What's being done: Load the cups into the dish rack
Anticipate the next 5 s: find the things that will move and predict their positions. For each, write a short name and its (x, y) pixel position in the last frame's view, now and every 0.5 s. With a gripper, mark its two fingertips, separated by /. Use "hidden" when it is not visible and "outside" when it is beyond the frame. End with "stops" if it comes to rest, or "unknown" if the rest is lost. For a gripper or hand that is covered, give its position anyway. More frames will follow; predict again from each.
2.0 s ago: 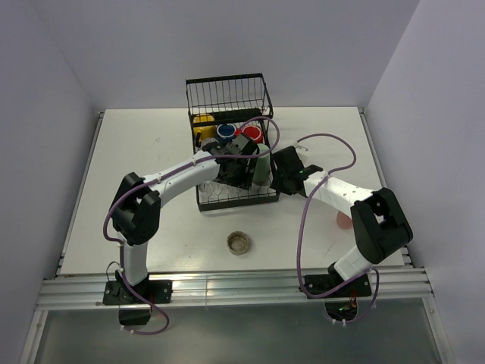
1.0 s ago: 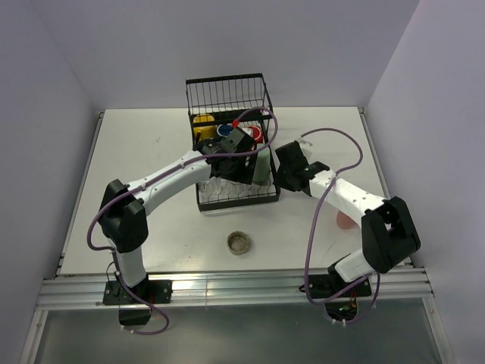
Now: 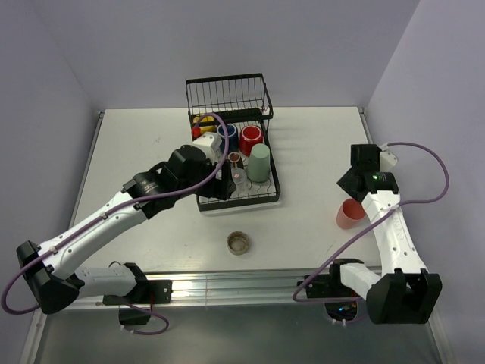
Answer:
pink plastic cup: (350, 214) (350, 214) (350, 214) (331, 189) (295, 154) (268, 144) (256, 145) (252, 144) (251, 146) (256, 144) (260, 157)
robot's left gripper: (212, 181)/(235, 186) (215, 180)/(238, 186) (215, 179)/(238, 185) (218, 177)/(241, 182) (224, 140)/(236, 139) (236, 136)/(243, 136) (244, 137)/(245, 137) (249, 146)/(250, 146) (248, 148)/(249, 148) (241, 146)/(250, 145) (250, 157)/(270, 161)
robot's right gripper: (345, 185)/(353, 192) (345, 194)/(353, 201) (340, 204)/(348, 210) (337, 193)/(337, 193) (289, 144)/(289, 144) (276, 137)/(276, 137) (263, 139)/(263, 139) (260, 138)/(260, 138) (258, 139)/(259, 139) (278, 137)/(285, 142) (302, 147)/(311, 153)

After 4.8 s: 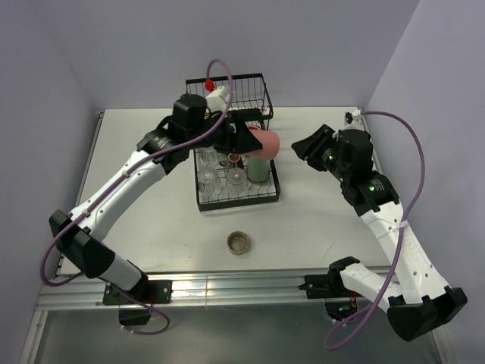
pink plastic cup: (259, 143) (261, 173) (261, 176) (261, 178) (261, 180) stops
robot's left gripper: (245, 144)/(261, 146) (248, 169)/(268, 176) (249, 170)/(268, 177) (250, 174)/(268, 182) (250, 177)/(268, 185) (251, 177)/(269, 185) (249, 178)/(270, 188) (251, 177)/(272, 187) (244, 153)/(270, 162) (199, 150)/(229, 153) (179, 152)/(209, 153)
robot's right gripper: (294, 144)/(302, 150) (304, 152)/(314, 158) (306, 157)/(316, 162) (307, 159)/(317, 165) (306, 161)/(315, 167) (305, 163)/(315, 168) (305, 163)/(314, 168) (305, 164)/(314, 169) (307, 164)/(316, 169) (274, 187)/(284, 188) (248, 229)/(258, 228)

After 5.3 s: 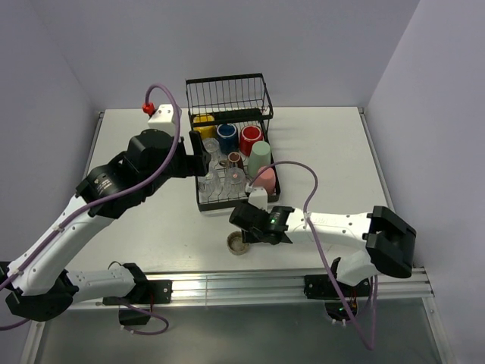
small speckled beige cup: (239, 243) (236, 242) (236, 239) (223, 179) (211, 152) (208, 145) (206, 138) (207, 135) (210, 134) (210, 109) (203, 67)
robot's left gripper: (180, 154)/(209, 155) (180, 155)/(210, 156) (177, 155)/(205, 154) (192, 138)/(204, 140) (202, 134)/(203, 140) (206, 136)/(207, 142) (211, 140)/(211, 147) (213, 139)/(213, 145) (215, 140)/(217, 144) (213, 127)/(218, 130) (196, 77)/(213, 72)
robot's right gripper: (245, 235)/(255, 233) (244, 240)/(246, 240) (245, 235)/(245, 235) (232, 177)/(232, 177) (219, 153)/(219, 153) (214, 145)/(214, 145) (212, 140)/(212, 140) (212, 138)/(212, 138) (215, 136)/(217, 139) (235, 130)/(239, 133) (261, 134)/(268, 137)

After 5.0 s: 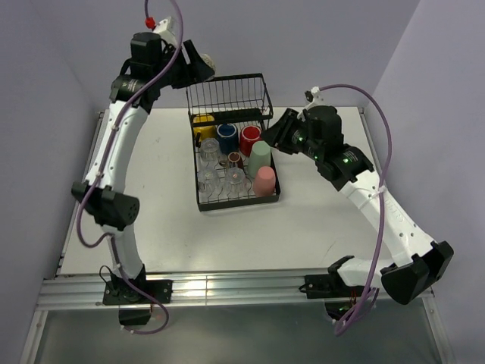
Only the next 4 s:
small speckled beige cup: (203, 67) hidden hidden hidden hidden hidden hidden hidden (217, 105)
robot's left gripper: (196, 77)/(213, 72) (198, 92)/(216, 91) (201, 98)/(220, 99) (202, 103)/(221, 104) (203, 107)/(222, 108) (203, 107)/(222, 108) (202, 108)/(223, 109) (203, 109)/(224, 111) (203, 103)/(226, 105)
robot's right gripper: (261, 134)/(268, 137) (272, 142)/(280, 144) (272, 149)/(279, 151) (271, 150)/(278, 152) stops

